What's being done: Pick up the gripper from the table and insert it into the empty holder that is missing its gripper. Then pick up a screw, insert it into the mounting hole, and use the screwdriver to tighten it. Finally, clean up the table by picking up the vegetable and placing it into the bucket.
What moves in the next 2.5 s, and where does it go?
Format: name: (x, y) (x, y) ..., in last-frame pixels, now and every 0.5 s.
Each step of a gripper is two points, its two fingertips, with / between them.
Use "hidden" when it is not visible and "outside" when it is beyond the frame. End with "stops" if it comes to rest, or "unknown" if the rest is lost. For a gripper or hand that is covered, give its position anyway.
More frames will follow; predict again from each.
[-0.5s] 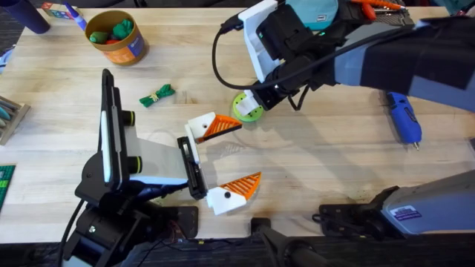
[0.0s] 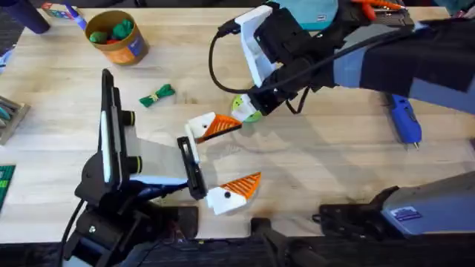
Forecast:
lime green round disc with holes: (248, 107) (248, 107) (248, 107) (249, 107) (262, 98) (264, 99)
right gripper: (237, 116)/(257, 88) (240, 116)/(253, 91) (241, 115)/(253, 92) (244, 114)/(253, 95) (255, 107)/(266, 87) (258, 108)/(268, 88)

